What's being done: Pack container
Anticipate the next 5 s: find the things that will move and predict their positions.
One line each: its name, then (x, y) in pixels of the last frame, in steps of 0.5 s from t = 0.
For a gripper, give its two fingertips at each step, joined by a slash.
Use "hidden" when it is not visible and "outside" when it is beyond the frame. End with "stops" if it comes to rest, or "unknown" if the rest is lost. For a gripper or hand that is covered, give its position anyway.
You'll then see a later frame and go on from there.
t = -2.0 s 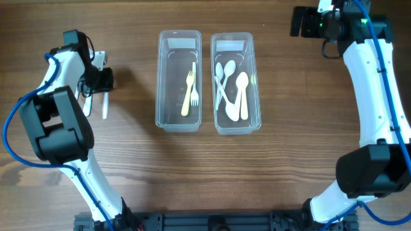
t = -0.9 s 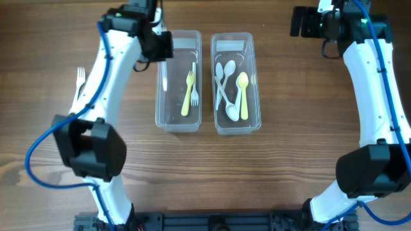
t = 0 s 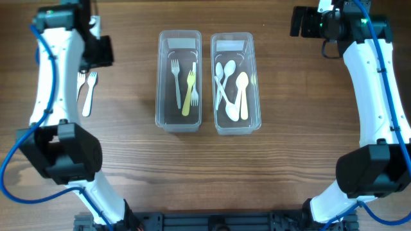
light blue plastic fork: (89, 94) (89, 94) (89, 94) (94, 95) (90, 81) (147, 68) (177, 69) (177, 78) stops
white plastic fork: (78, 90) (78, 90) (78, 90) (78, 90) (78, 90) (78, 90) (78, 90) (78, 90) (78, 90) (78, 90) (90, 59)
robot's left gripper: (95, 65)/(108, 63) (81, 74)/(92, 73) (86, 89)/(96, 87) (95, 93)/(98, 93) (93, 89)/(94, 89) (158, 50)/(159, 50) (176, 59)/(189, 60) (76, 51)/(100, 49) (57, 88)/(74, 85) (75, 90)/(87, 87) (86, 90)/(87, 90)

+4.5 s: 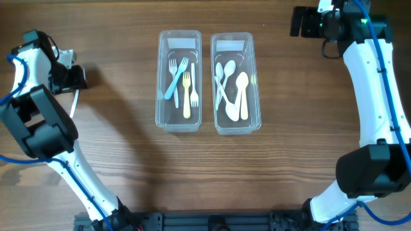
white plastic fork: (78, 90) (90, 59) (102, 28) (181, 49) (191, 68) stops
robot's left gripper: (75, 90)/(87, 87) (86, 90)/(87, 90) (104, 20)/(105, 20) (181, 46)/(183, 46) (148, 43)/(174, 43) (78, 28)/(111, 21) stops
robot's right gripper: (293, 20)/(328, 20) (293, 20)/(328, 20) (293, 20)/(328, 20) (293, 20)/(328, 20) (293, 20)/(328, 20) (293, 20)/(328, 20) (312, 4)/(354, 5) (360, 77)/outside (308, 106)/(348, 104) (301, 112)/(338, 111) (298, 114)/(332, 114)

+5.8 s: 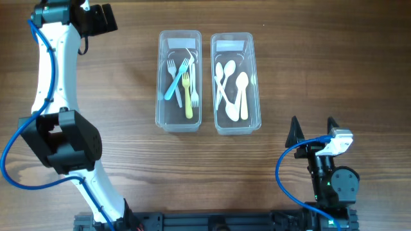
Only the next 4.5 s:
robot's left gripper: (78, 29)/(111, 21) (78, 30)/(111, 22) (8, 3)/outside (17, 100)/(68, 85) (77, 123)/(108, 111) (91, 127)/(119, 117) (98, 129)/(124, 119) (95, 127)/(128, 121) stops

